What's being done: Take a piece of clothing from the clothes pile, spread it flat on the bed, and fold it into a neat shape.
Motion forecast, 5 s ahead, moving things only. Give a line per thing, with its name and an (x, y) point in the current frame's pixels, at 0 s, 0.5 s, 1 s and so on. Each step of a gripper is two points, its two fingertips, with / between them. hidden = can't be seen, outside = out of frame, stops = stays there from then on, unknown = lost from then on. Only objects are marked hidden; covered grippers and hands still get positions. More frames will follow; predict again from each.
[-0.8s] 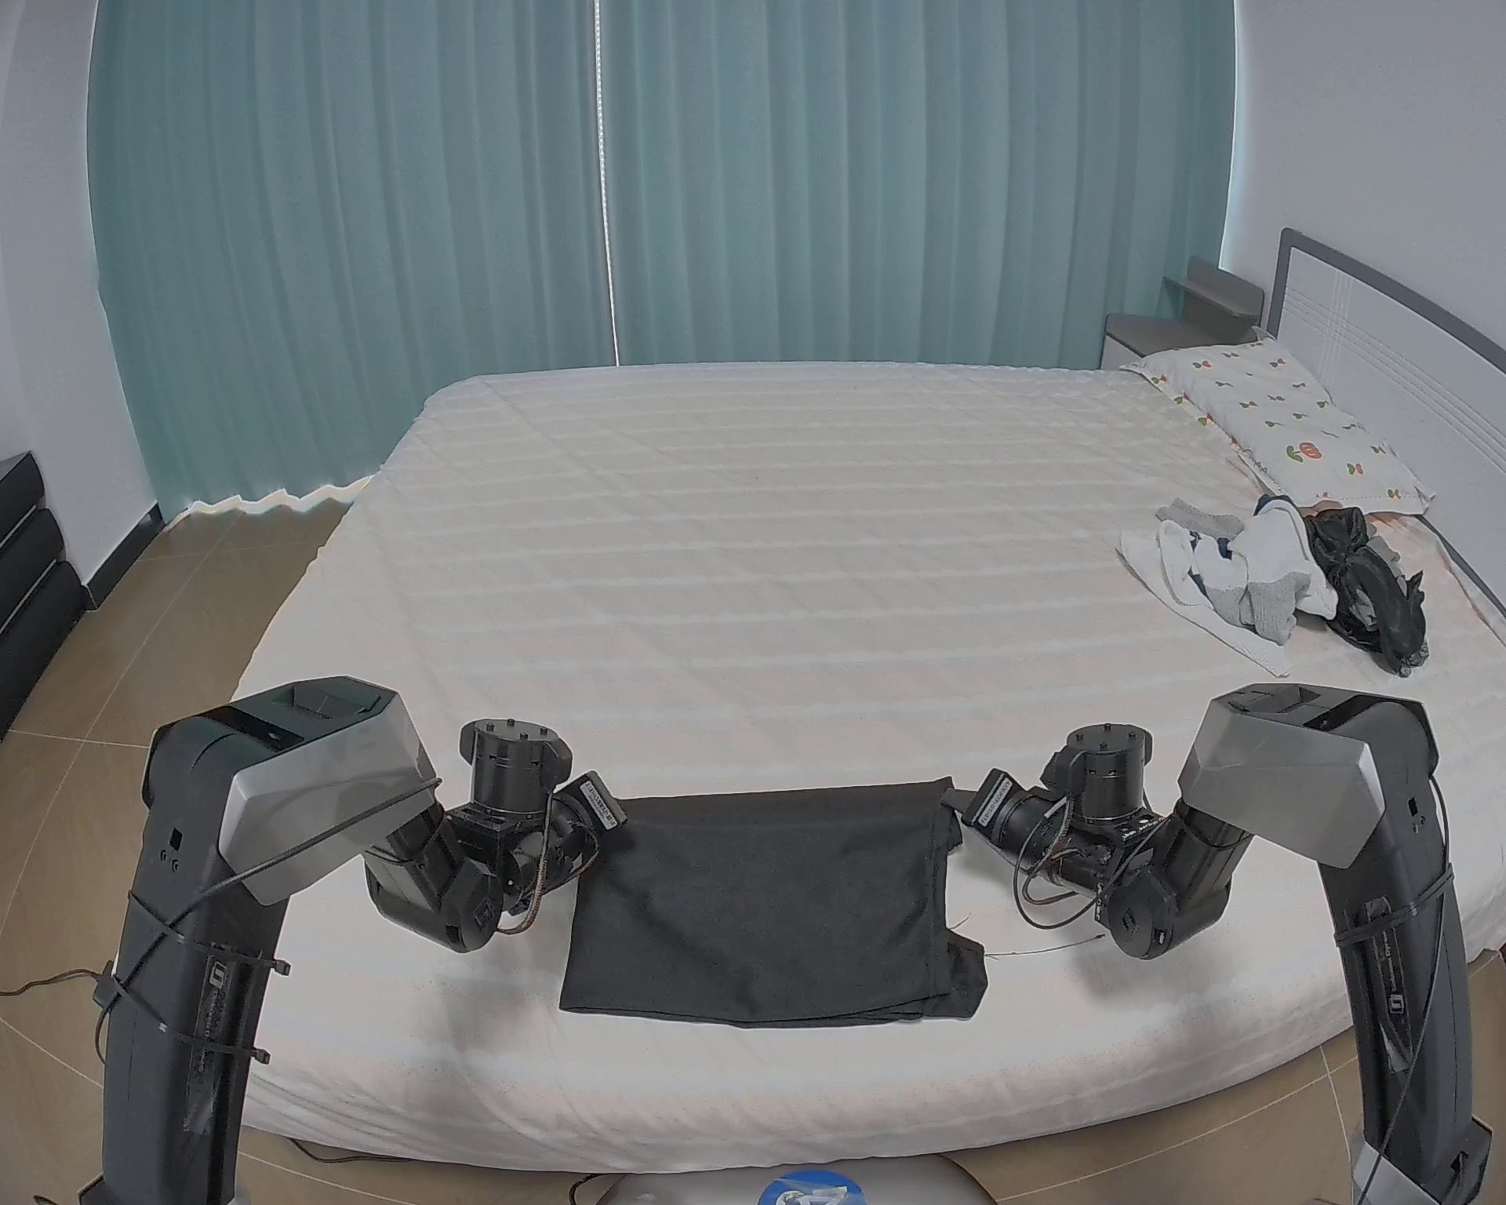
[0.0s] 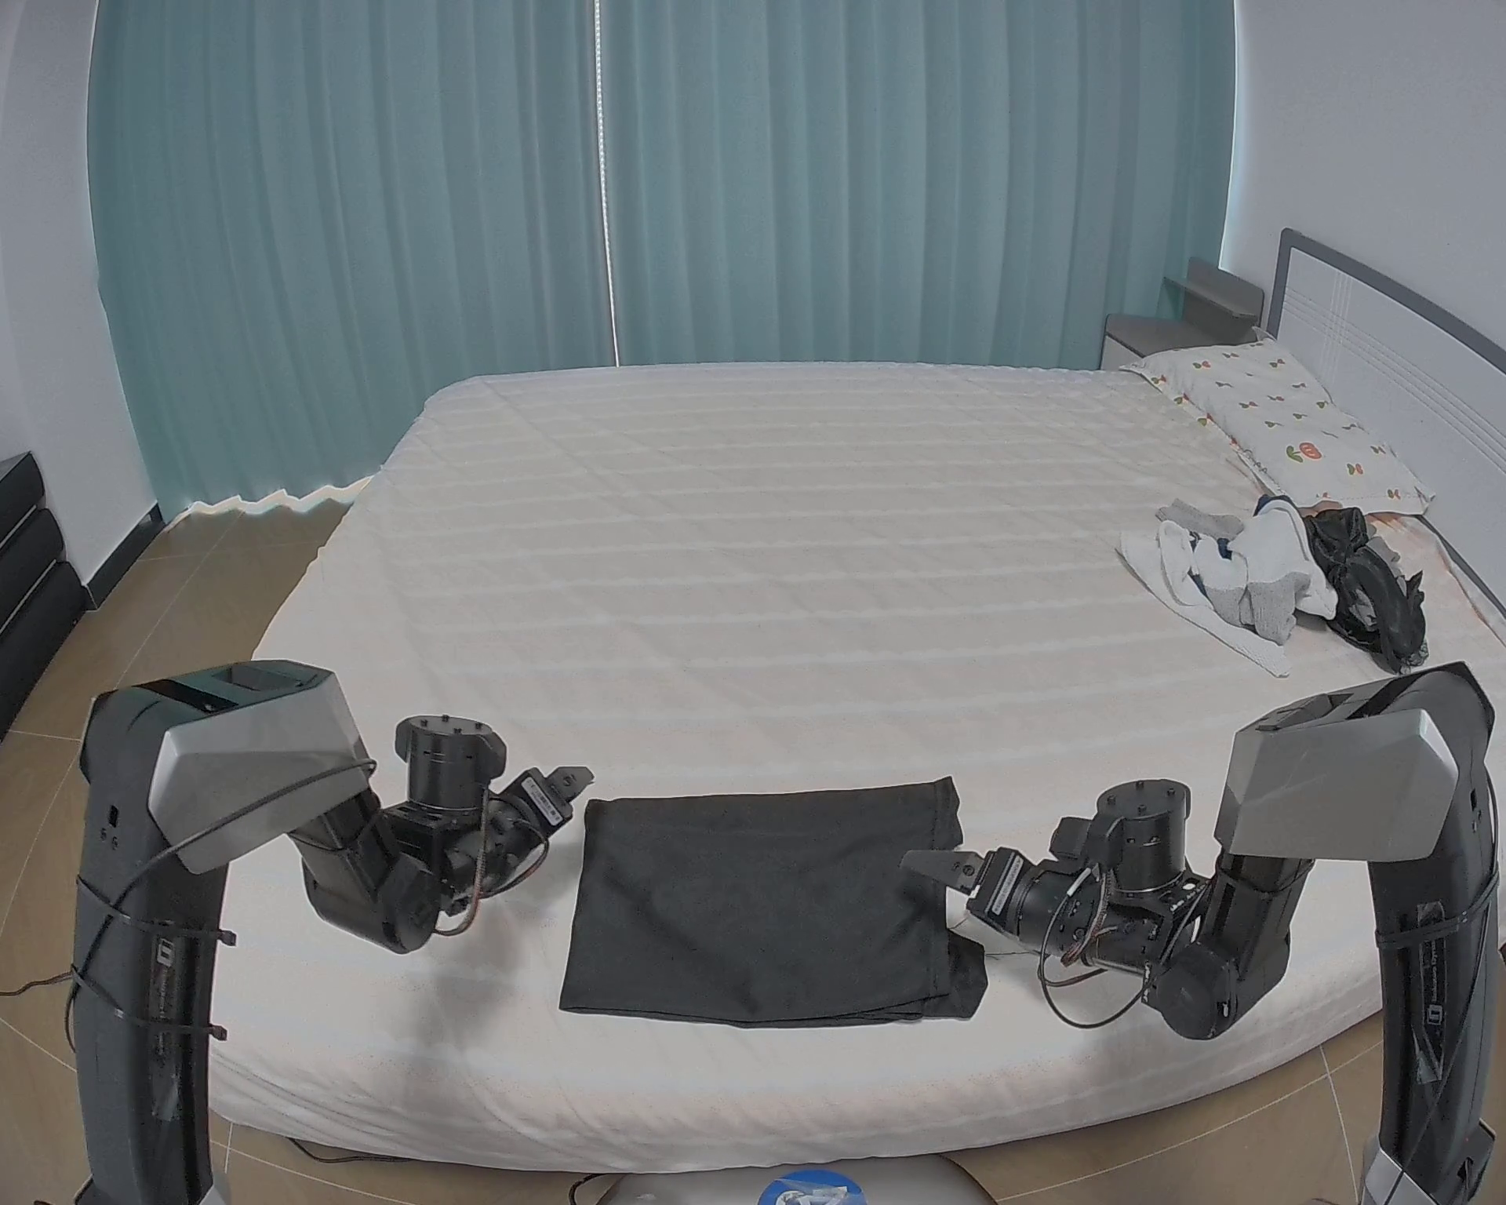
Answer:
robot's left gripper: (520, 834)/(589, 776) (498, 818)/(556, 751) (497, 816)/(555, 749) (498, 817)/(557, 750) (499, 818)/(558, 752) (500, 819)/(558, 752) (501, 822)/(559, 755) (501, 822)/(559, 755) (501, 823)/(559, 756) (497, 818)/(555, 750) (423, 717)/(493, 647)
robot's right gripper: (913, 850)/(974, 893) (880, 919)/(951, 945) (919, 959)/(934, 962) (956, 986)/(961, 986) (935, 951)/(1011, 960) (921, 798)/(993, 830) (924, 779)/(964, 805) (953, 775)/(957, 778) (959, 777)/(964, 781) (967, 751)/(1028, 804) (1091, 678)/(1150, 743)

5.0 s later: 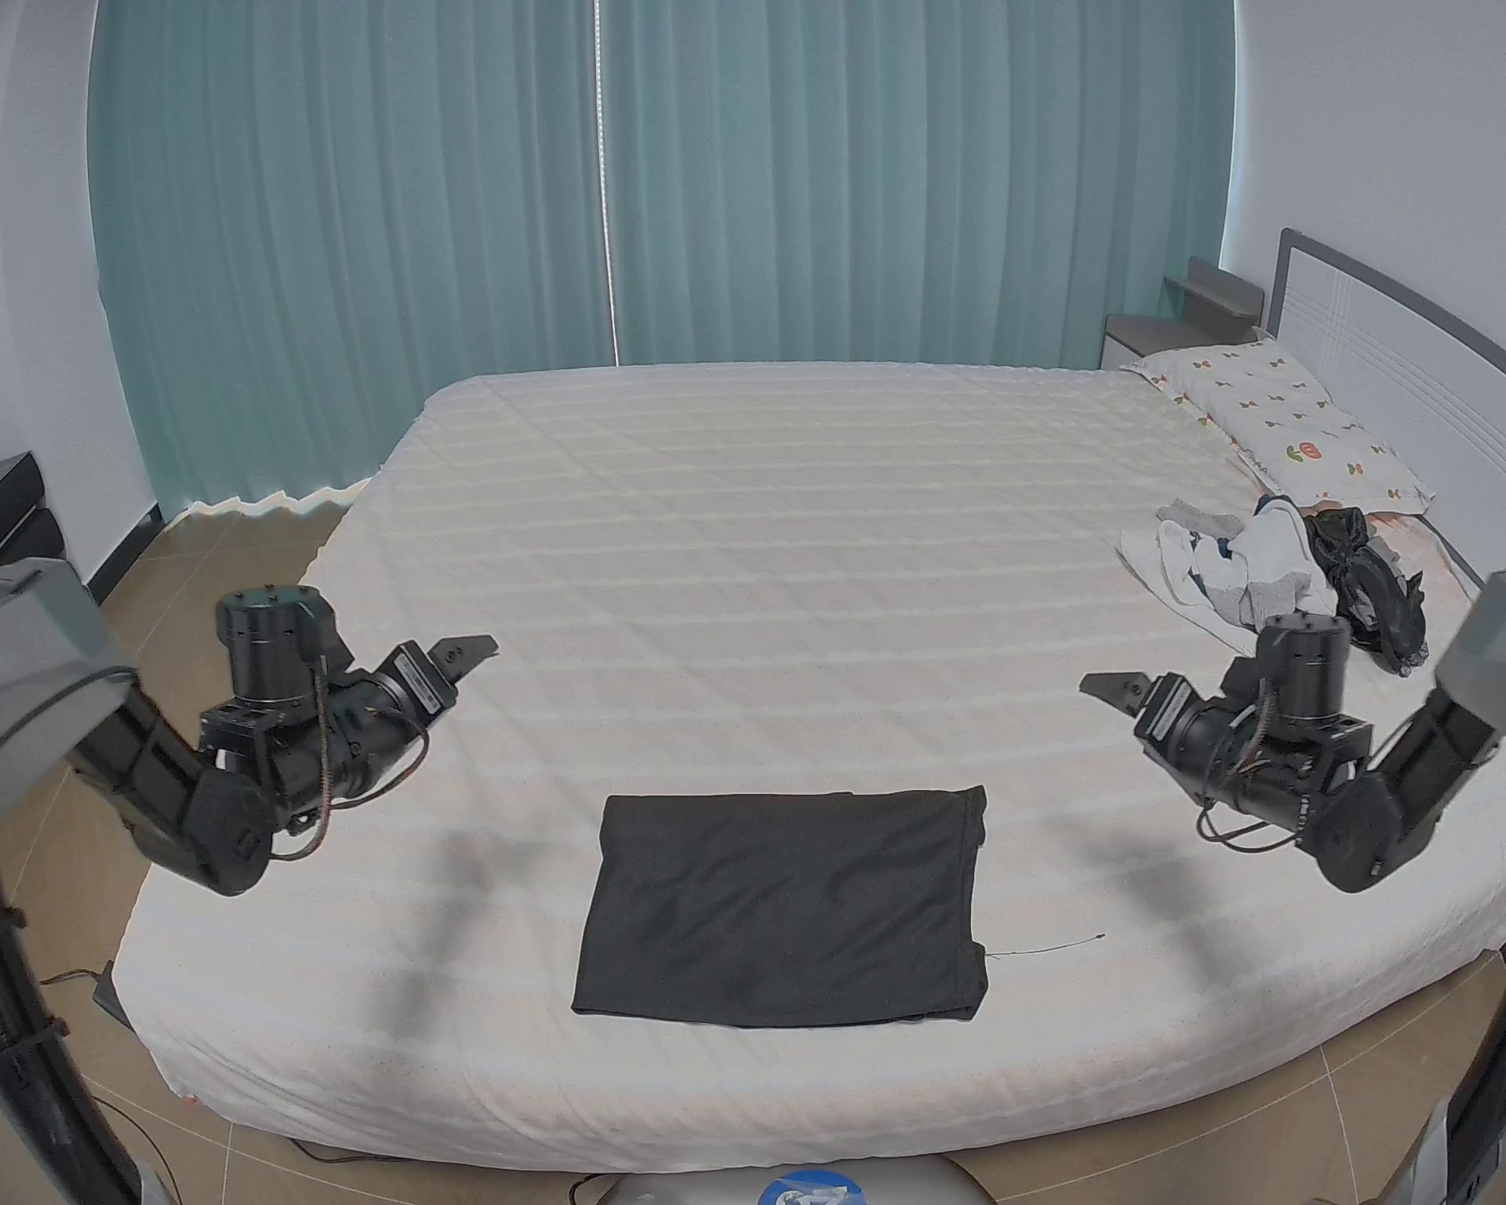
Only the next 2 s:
robot's left gripper: (423, 717)/(493, 647) (249, 680)/(326, 608) (64, 809)/(127, 782) outside outside/(33, 968)
robot's right gripper: (1091, 678)/(1150, 743) (1272, 648)/(1329, 698) (1433, 884)/(1487, 853) (1473, 1025)/outside (1467, 1059)/outside

